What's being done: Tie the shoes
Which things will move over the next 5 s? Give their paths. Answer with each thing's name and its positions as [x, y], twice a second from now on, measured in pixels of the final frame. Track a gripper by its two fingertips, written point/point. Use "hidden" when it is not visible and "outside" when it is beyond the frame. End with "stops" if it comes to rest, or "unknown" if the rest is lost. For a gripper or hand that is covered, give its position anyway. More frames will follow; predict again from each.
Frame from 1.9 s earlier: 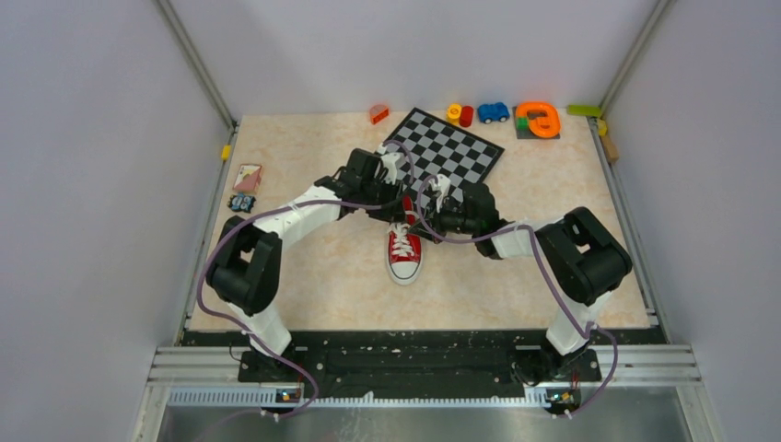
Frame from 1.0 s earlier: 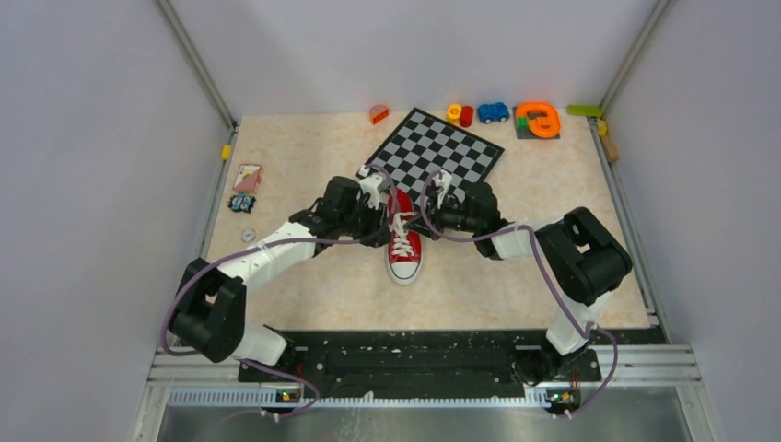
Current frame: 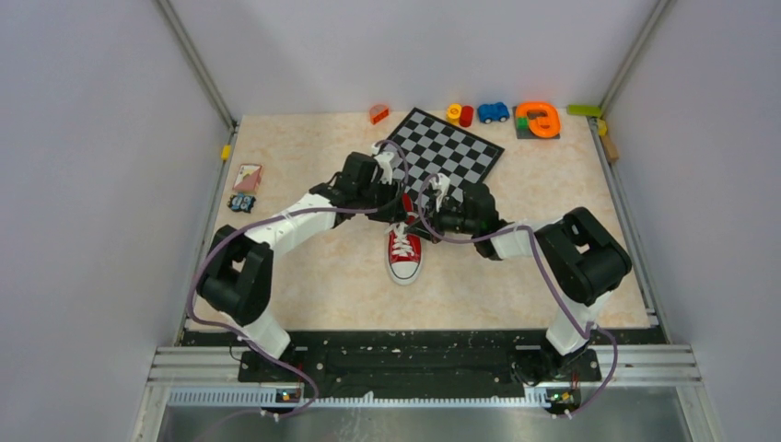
robot's left gripper: [398, 216]/[407, 218] [405, 219]/[405, 219] [381, 218]/[381, 218] [379, 219]/[379, 219] [397, 197]/[397, 197] [351, 198]/[352, 198] [351, 217]/[363, 218] [364, 227]/[381, 229] [372, 229]/[387, 234] [374, 229]/[388, 235] [384, 233]/[398, 242]
robot's right gripper: [405, 229]/[405, 229] [405, 229]/[405, 229] [415, 224]/[415, 224] [420, 220]/[420, 220] [415, 222]/[436, 202] [405, 221]/[424, 200] [388, 244]/[402, 215] [401, 217]/[425, 199] [405, 223]/[414, 213] [413, 216]/[413, 216] [445, 210]/[445, 210]

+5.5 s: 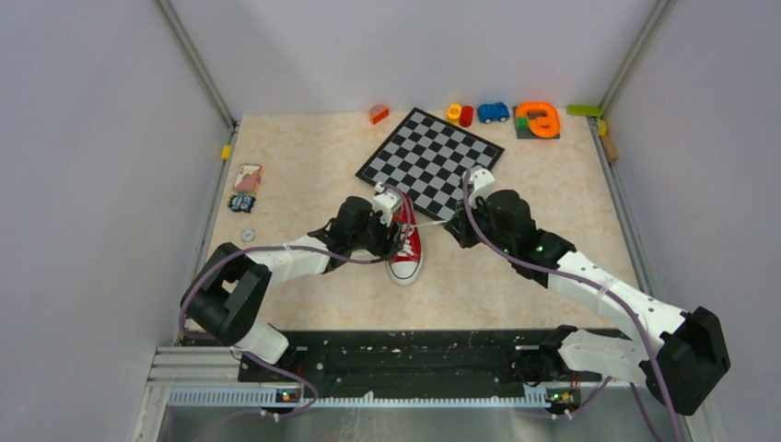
robot's left gripper: [387, 236]/[401, 246] [399, 246]/[406, 253] [396, 251]/[400, 254] [400, 252]/[400, 252] [409, 243]/[415, 247] [357, 239]/[375, 242] [365, 233]/[383, 238] [366, 229]/[366, 229] [361, 232]/[361, 232] [365, 233]/[365, 233] [370, 237]/[370, 237]
robot's right gripper: [447, 224]/[447, 224] [444, 224]/[444, 224] [441, 226]/[441, 226] [438, 225]/[438, 225] [421, 220]/[421, 220] [373, 236]/[373, 236] [369, 221]/[369, 221] [374, 216]/[385, 219] [398, 230]/[413, 229] [390, 244]/[404, 242] [391, 229]/[393, 229]

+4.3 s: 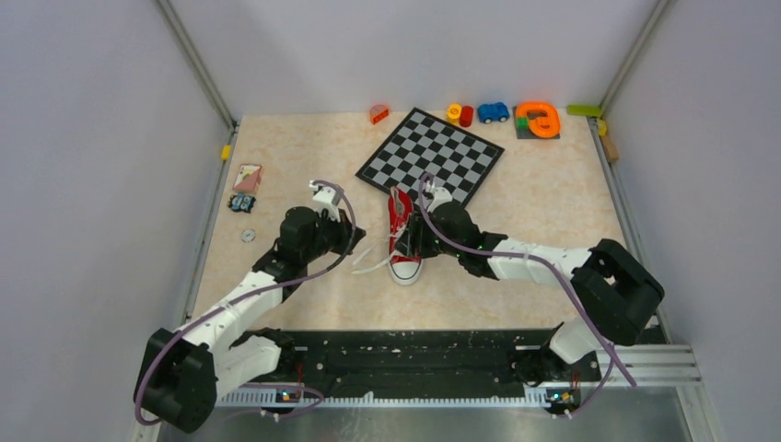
robot's left gripper: [364, 232]/[364, 232] [366, 234]/[366, 234] [378, 240]/[382, 242] [377, 248]/[387, 254] [386, 245]/[396, 253] [390, 242]/[390, 242] [374, 239]/[374, 239] stops
robot's right gripper: [395, 245]/[409, 243] [390, 242]/[394, 241] [418, 200]/[418, 200] [419, 218]/[427, 218] [401, 229]/[410, 230] [399, 228]/[400, 229] [417, 230]/[417, 230] [426, 231]/[438, 227] [406, 232]/[424, 225] [420, 236]/[437, 229] [446, 228]/[461, 220]

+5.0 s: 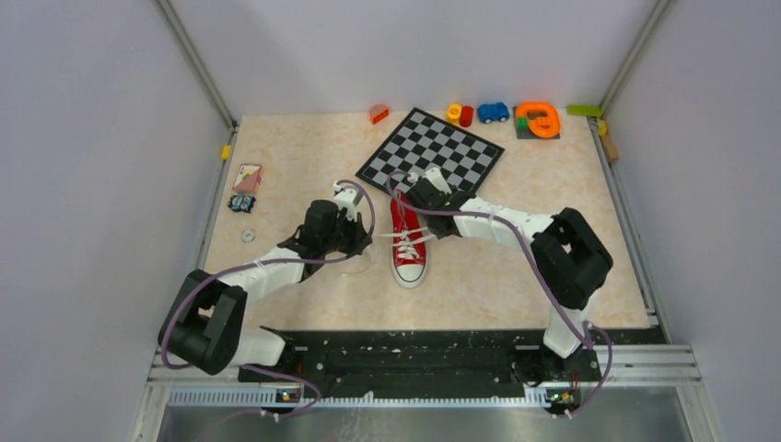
robot's left gripper: [371, 239]/[371, 239] [370, 237]/[370, 237] [372, 232]/[372, 232] [371, 227]/[371, 227] [368, 226]/[373, 228] [364, 227]/[372, 230] [370, 231]/[375, 233] [368, 230]/[373, 232] [366, 230]/[366, 230] [360, 228]/[360, 228] [365, 221]/[365, 221]
robot's right gripper: [452, 225]/[466, 217] [478, 206]/[496, 200] [420, 222]/[432, 209] [383, 235]/[386, 223] [374, 227]/[374, 227] [374, 229]/[374, 229] [374, 230]/[374, 230] [374, 231]/[374, 231] [374, 231]/[374, 231] [375, 229]/[375, 229] [380, 235]/[384, 222]

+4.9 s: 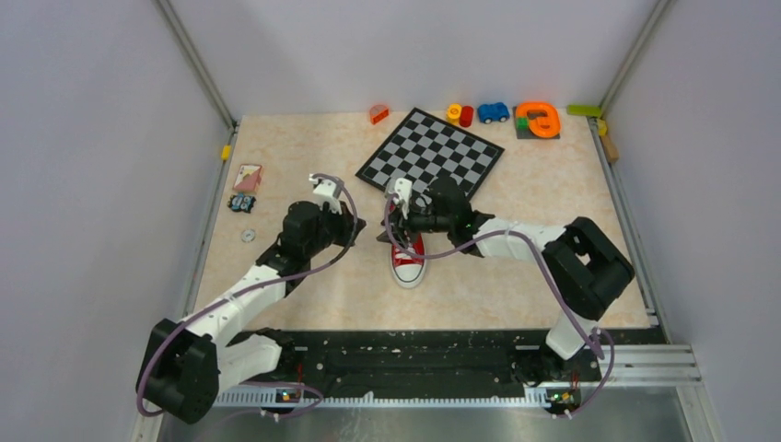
robot's left gripper: [364, 222]/[364, 222] [375, 216]/[375, 216] [378, 214]/[378, 214] [379, 214]/[379, 214] [378, 214]/[378, 214] [379, 215]/[379, 215] [380, 215]/[380, 215] [373, 211]/[381, 213] [370, 227]/[379, 229] [378, 220]/[391, 226] [385, 218]/[396, 224]
robot's right gripper: [378, 236]/[381, 224] [403, 225]/[413, 213] [377, 233]/[386, 219] [377, 221]/[380, 218] [380, 226]/[390, 213] [380, 231]/[389, 213] [377, 222]/[378, 220] [378, 219]/[378, 219] [381, 218]/[381, 217] stops

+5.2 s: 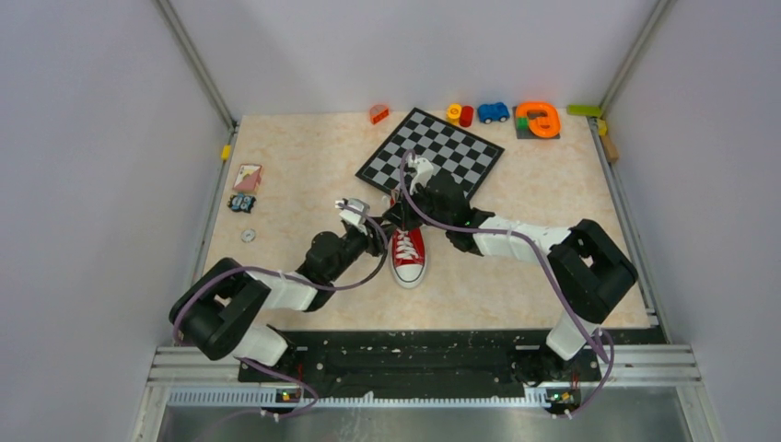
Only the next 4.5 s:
robot's left gripper: [386, 219]/[397, 224] [389, 218]/[398, 223] [396, 222]/[396, 222] [396, 225]/[396, 225] [397, 226]/[397, 226] [388, 225]/[397, 231] [373, 213]/[399, 226] [382, 202]/[406, 216] [397, 214]/[397, 214] [397, 219]/[397, 219]
robot's right gripper: [385, 214]/[385, 214] [385, 214]/[385, 214] [384, 214]/[385, 213] [382, 210]/[394, 205] [383, 205]/[384, 204] [386, 201]/[386, 201] [385, 202]/[385, 202] [385, 202]/[385, 202] [385, 202]/[385, 202] [386, 205]/[398, 200]

